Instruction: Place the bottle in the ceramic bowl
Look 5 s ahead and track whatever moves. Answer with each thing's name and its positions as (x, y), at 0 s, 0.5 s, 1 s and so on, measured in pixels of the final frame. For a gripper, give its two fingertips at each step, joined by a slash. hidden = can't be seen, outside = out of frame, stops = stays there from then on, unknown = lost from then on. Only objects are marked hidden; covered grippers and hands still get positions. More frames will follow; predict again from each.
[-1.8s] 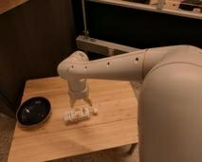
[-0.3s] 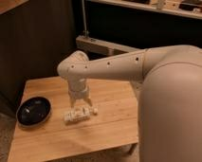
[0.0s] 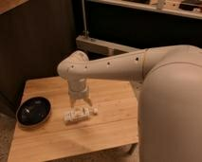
robot's right gripper: (72, 105)/(91, 103) (72, 105)/(91, 103) (71, 105)/(91, 103) (70, 103)/(86, 93) (71, 98)/(85, 85) (71, 97)/(83, 85) (78, 99)/(84, 83) (94, 89)/(99, 72) (93, 88)/(96, 71) (87, 93)/(84, 76) (90, 108)/(87, 91)

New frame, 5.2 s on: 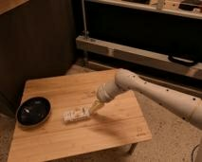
clear plastic bottle with white label: (80, 115) (80, 114) (80, 114) (79, 114) (78, 112) (76, 108) (72, 104) (59, 98) (47, 101) (38, 105) (36, 107)
robot's right gripper: (90, 112)/(87, 94) (89, 116)/(85, 100) (87, 119)/(84, 102) (86, 117)/(83, 101) (83, 116)/(81, 102) (81, 110)/(80, 107) (76, 100)/(76, 99) (64, 93)/(64, 92) (54, 97)/(53, 95) (44, 99)/(44, 98) (43, 106)/(42, 97)

